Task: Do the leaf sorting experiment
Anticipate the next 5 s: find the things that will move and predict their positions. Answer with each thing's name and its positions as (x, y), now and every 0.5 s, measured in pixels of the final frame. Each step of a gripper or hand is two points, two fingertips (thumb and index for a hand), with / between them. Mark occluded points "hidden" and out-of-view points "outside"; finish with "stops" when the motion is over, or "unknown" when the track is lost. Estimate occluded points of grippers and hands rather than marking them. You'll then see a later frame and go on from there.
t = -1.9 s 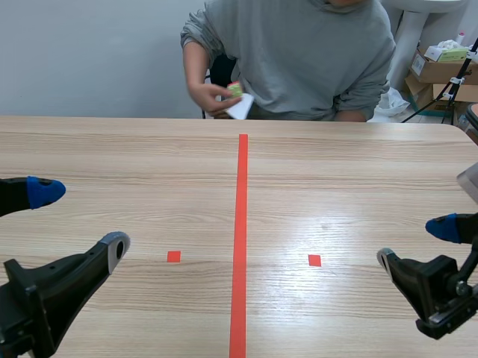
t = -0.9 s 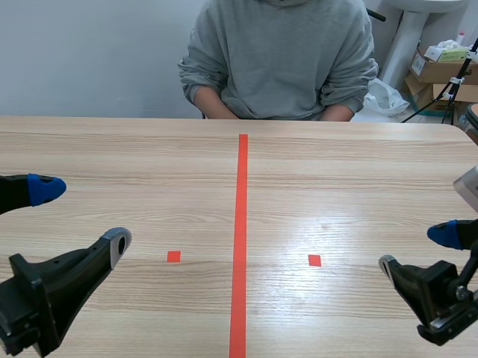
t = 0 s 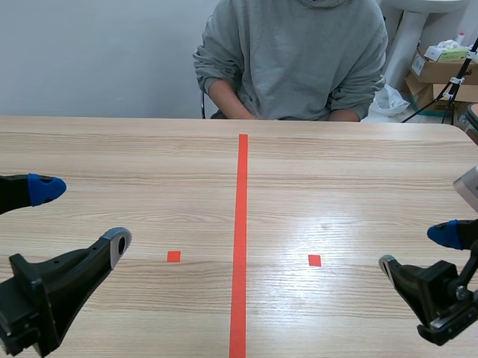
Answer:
white stand with round leaf: hidden (240, 145) (238, 222) stops
human hand: outside (261, 145)/(227, 169) (261, 231)/(217, 239) outside outside outside outside outside outside outside outside
robot's left gripper: (67, 189)/(124, 229) (67, 189)/(124, 229) (67, 189)/(124, 229) (67, 189)/(124, 229) (67, 189)/(124, 229) (67, 189)/(124, 229) (67, 190)/(125, 229) (105, 195)/(151, 232) (191, 194)/(225, 227) (225, 199)/(259, 231) (240, 205)/(260, 226)
robot's right gripper: (386, 262)/(428, 236) (386, 262)/(428, 236) (382, 264)/(426, 239) (382, 264)/(426, 239) (383, 266)/(426, 241) (385, 269)/(428, 242) (390, 272)/(433, 244) stops

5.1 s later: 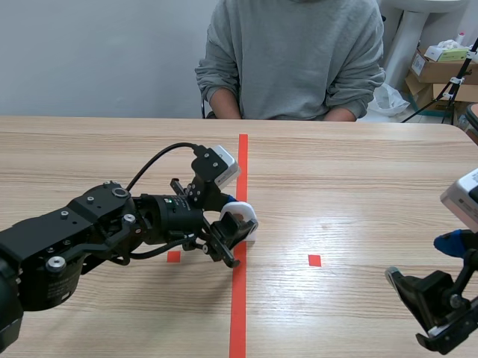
white stand with round leaf: (238, 222) (238, 223) (210, 196) (134, 172) (57, 167) (53, 180) (58, 180) stops
robot's left gripper: (242, 209)/(255, 222) (248, 215)/(249, 215) (243, 200)/(243, 201) (104, 140)/(105, 140) (55, 149)/(56, 148) (55, 168)/(56, 168) (46, 167)/(68, 167) (13, 162)/(68, 167) (62, 82)/(127, 126) (93, 167)/(156, 223) (70, 197)/(134, 252)

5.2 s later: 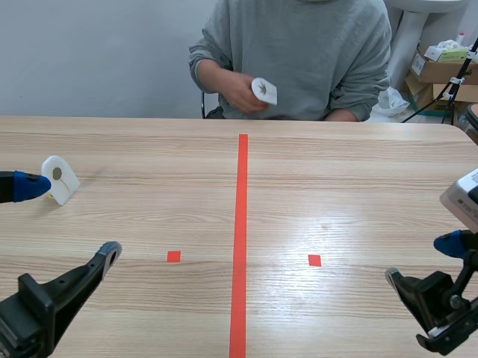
white stand with maple leaf: (264, 91) (244, 172) (238, 219) stops
human hand: (261, 86)/(264, 106) (254, 173)/(225, 183) (259, 210)/(202, 213) (241, 116)/(232, 117) outside outside outside outside outside outside outside
robot's left gripper: (52, 189)/(117, 242) (49, 189)/(113, 240) (49, 189)/(113, 240) (49, 189)/(113, 240) (49, 189)/(113, 240) (49, 196)/(112, 247) (49, 196)/(112, 247) (52, 199)/(113, 251) (126, 203)/(160, 256) (189, 207)/(215, 250) (222, 208)/(250, 247)

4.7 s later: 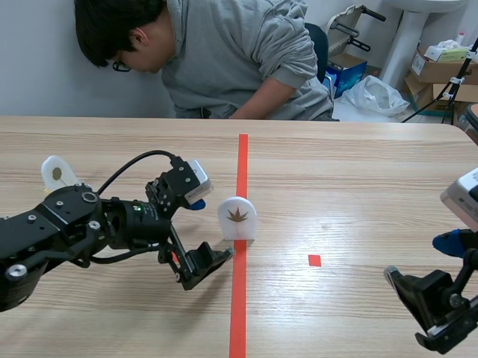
white stand with maple leaf: (238, 219) (238, 219) (238, 219) (238, 219) (195, 198) (143, 197) (90, 203) (38, 209) stops
robot's left gripper: (205, 208)/(232, 248) (226, 208)/(256, 247) (238, 215)/(248, 228) (244, 217)/(245, 218) (219, 189)/(220, 190) (80, 208)/(81, 209) (51, 194)/(52, 194) (42, 203)/(43, 203) (32, 204)/(53, 204) (25, 194)/(74, 199) (54, 160)/(110, 198)

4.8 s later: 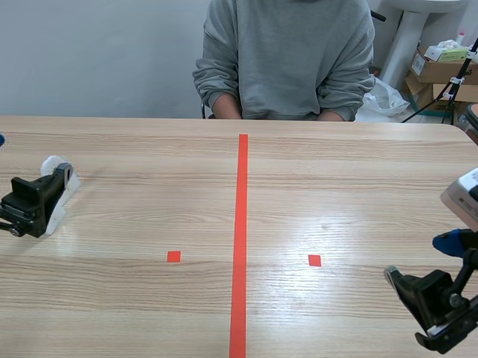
large green leaf on block: hidden hidden hidden (243, 122) (243, 193) stops
human hand: outside outside outside (256, 138)/(242, 148) (252, 178)/(228, 182) (242, 118)/(234, 122) outside outside outside outside outside
robot's left gripper: (10, 139)/(70, 164) (109, 202)/(158, 248) (122, 208)/(172, 258) (122, 208)/(172, 258) (122, 208)/(172, 258) (122, 207)/(172, 257) (122, 208)/(172, 258) (122, 208)/(172, 258) (122, 208)/(172, 258) (122, 208)/(172, 258) (125, 194)/(166, 236)

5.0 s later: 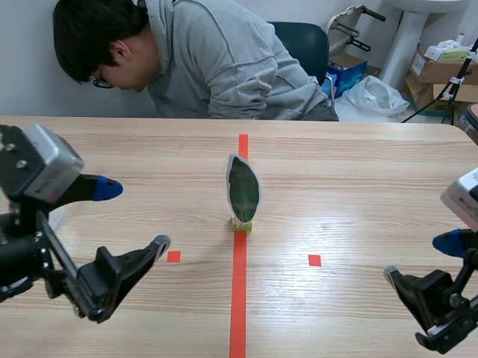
large green leaf on block: (243, 193) (243, 193) (243, 193) (244, 194) (245, 197) (240, 189) (170, 181) (44, 204) (9, 222) stops
robot's left gripper: (125, 194)/(166, 236) (178, 189)/(207, 220) (231, 195)/(262, 222) (241, 203)/(256, 216) (250, 206)/(251, 207) (253, 206)/(253, 206) (177, 180)/(177, 180) (45, 212)/(45, 212) (18, 223)/(18, 223) (14, 225)/(22, 226) outside/(42, 231)

